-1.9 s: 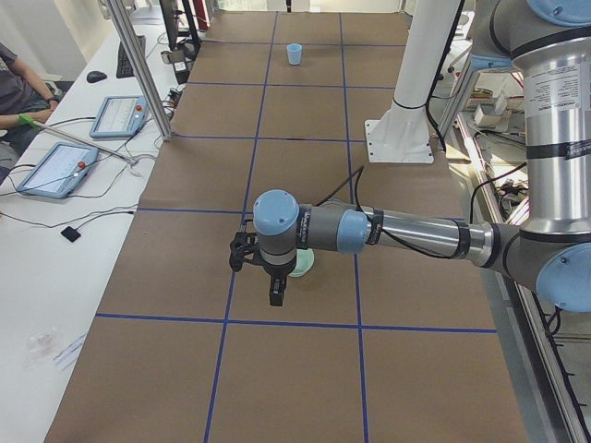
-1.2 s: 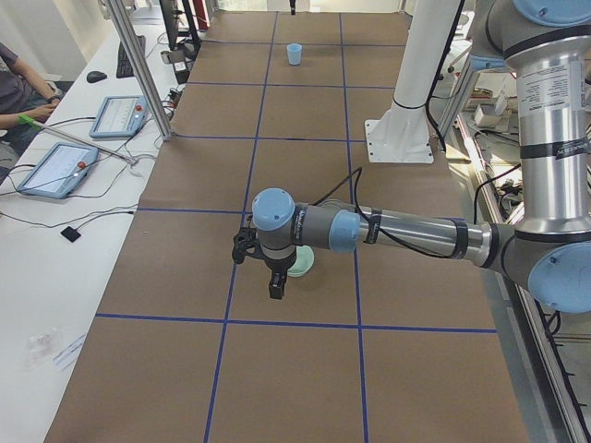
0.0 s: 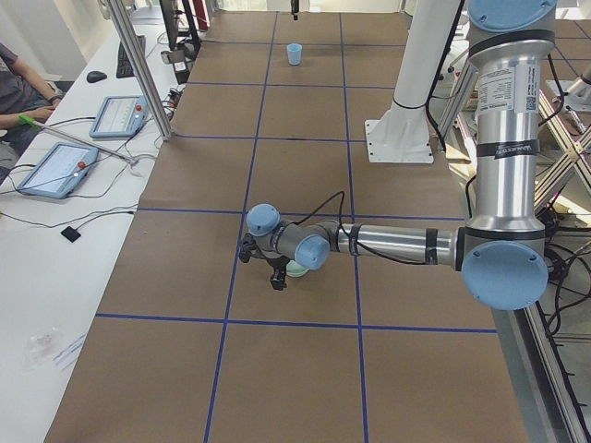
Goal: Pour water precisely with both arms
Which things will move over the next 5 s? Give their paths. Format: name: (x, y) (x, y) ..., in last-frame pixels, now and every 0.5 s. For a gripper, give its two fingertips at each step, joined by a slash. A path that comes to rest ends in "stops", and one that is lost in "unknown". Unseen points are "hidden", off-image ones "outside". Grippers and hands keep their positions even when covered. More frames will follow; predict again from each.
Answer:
light green bowl: (296, 261) (296, 261) hidden hidden hidden (299, 128) (298, 130) stops
robot's left gripper: (284, 285)/(290, 260) (287, 283)/(292, 264) (287, 263)/(287, 262) (275, 211)/(275, 210) (295, 148)/(295, 147) (301, 139)/(301, 138) (300, 141)/(300, 141) (299, 142)/(299, 142) (296, 145)/(296, 136) (292, 146)/(292, 131) (290, 146)/(290, 130)
robot's right gripper: (296, 19)/(293, 14) (296, 20)/(294, 15) (296, 20)/(293, 15) (296, 20)/(293, 15) (295, 20)/(293, 15) (296, 20)/(293, 15) (296, 20)/(293, 15) (295, 20)/(293, 15) (296, 20)/(293, 15) (297, 24)/(293, 19) (302, 34)/(296, 29)

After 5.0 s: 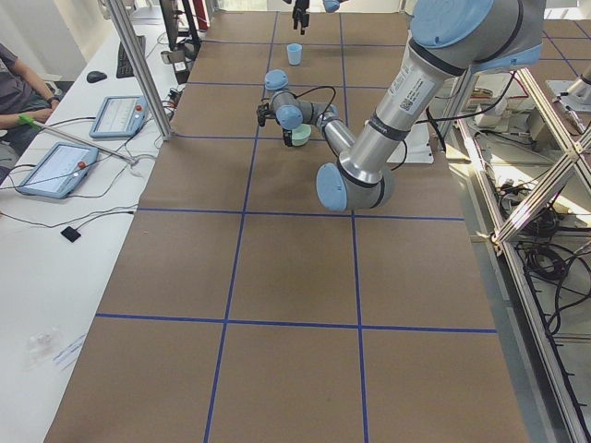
robot's right gripper: (302, 33)/(295, 28) (305, 43)/(298, 38) (306, 45)/(299, 40) (307, 47)/(298, 41) (305, 49)/(295, 43) (305, 50)/(295, 44) (304, 53)/(295, 47) (303, 54)/(294, 49) stops

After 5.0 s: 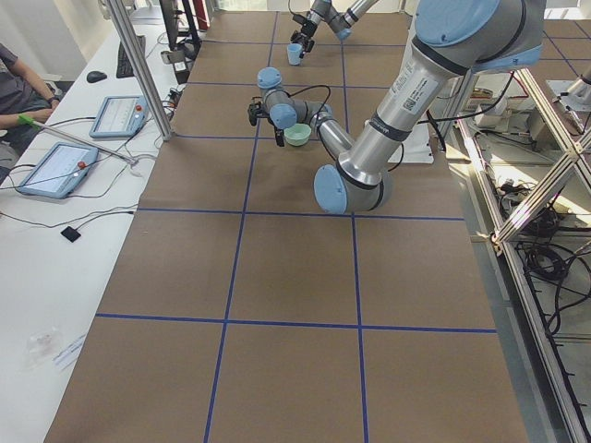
light blue cup: (294, 54) (294, 54) (294, 54) (289, 57) (282, 61) (276, 65) (285, 83) (296, 96) (300, 103) stops
robot's left gripper: (282, 146)/(281, 130) (281, 146)/(281, 130) (281, 145)/(281, 130) (281, 145)/(280, 129) (269, 142)/(268, 125) (254, 162)/(256, 143) (250, 186)/(254, 166) (247, 196)/(252, 176) (242, 213)/(249, 193) stops
robot's right gripper: (300, 57)/(291, 50) (300, 57)/(290, 51) (299, 58)/(291, 52) (296, 58)/(289, 53) (287, 61)/(279, 56) (278, 68)/(270, 63) (289, 87)/(281, 80) (305, 106)/(295, 97) (308, 113)/(298, 104) (311, 115)/(300, 106) (310, 109)/(299, 99)

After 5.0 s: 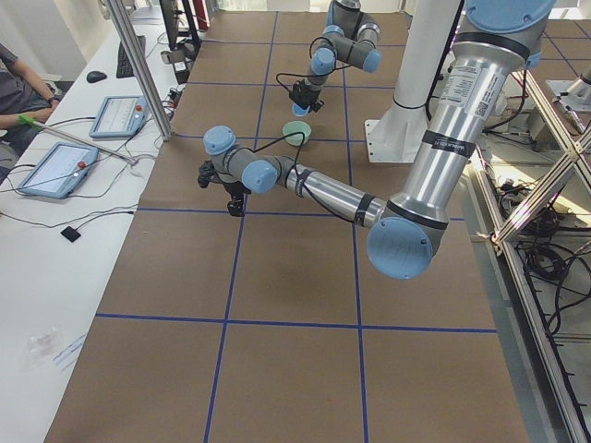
light blue cup: (300, 106) (299, 106) (298, 106) (300, 107) (302, 107) (301, 99) (300, 91) (298, 77) (296, 65) (296, 55) (295, 51)
robot's right gripper: (310, 109)/(299, 100) (310, 109)/(298, 99) (309, 109)/(298, 99) (311, 110)/(299, 101) (312, 110)/(301, 100) (313, 113)/(303, 102) (308, 101)/(300, 91) (302, 80)/(296, 72) (299, 66)/(293, 60) (299, 56)/(294, 51) (301, 55)/(296, 50)

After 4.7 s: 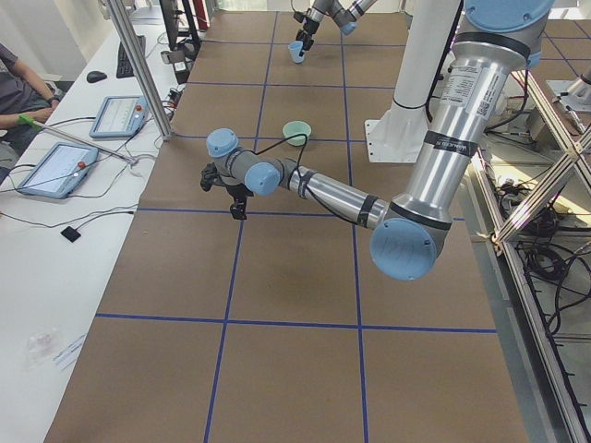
robot's left gripper: (244, 218)/(251, 197) (244, 218)/(251, 197) (244, 218)/(250, 197) (244, 218)/(250, 197) (244, 218)/(250, 196) (244, 218)/(250, 196) (243, 218)/(250, 197) (244, 217)/(250, 196) (246, 207)/(252, 186) (268, 168)/(269, 149) (295, 147)/(296, 132)
robot's right gripper: (300, 55)/(295, 50) (301, 54)/(296, 50) (295, 54)/(290, 49) (290, 57)/(285, 52) (289, 58)/(284, 53) (290, 58)/(285, 52) (294, 55)/(287, 49) (301, 50)/(294, 44) (308, 46)/(301, 40) (302, 35)/(296, 29) (293, 29)/(289, 22)

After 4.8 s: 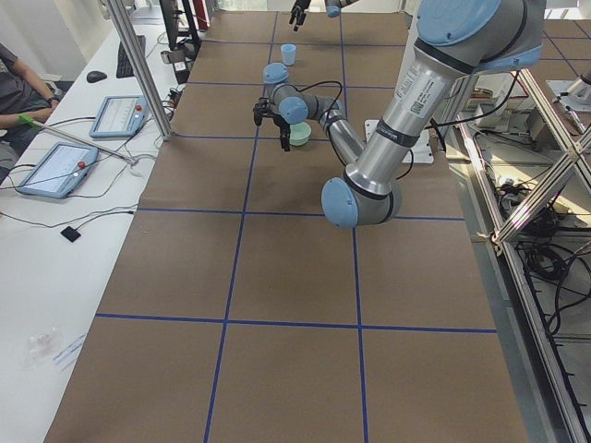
light green bowl: (296, 133) (296, 133) (296, 133) (296, 133) (291, 127) (284, 149) (280, 193) (274, 223) (269, 246) (267, 255) (267, 258)
robot's left gripper: (287, 151)/(288, 135) (300, 144)/(302, 130) (298, 146)/(300, 133) (297, 146)/(297, 138) (293, 138)/(293, 138) (282, 143)/(282, 143) (276, 199)/(276, 198) (266, 250)/(266, 249) (265, 265)/(265, 265) (261, 268)/(263, 258) (245, 269)/(253, 242)
robot's right gripper: (295, 30)/(291, 23) (289, 26)/(285, 19) (284, 17)/(279, 10) stops

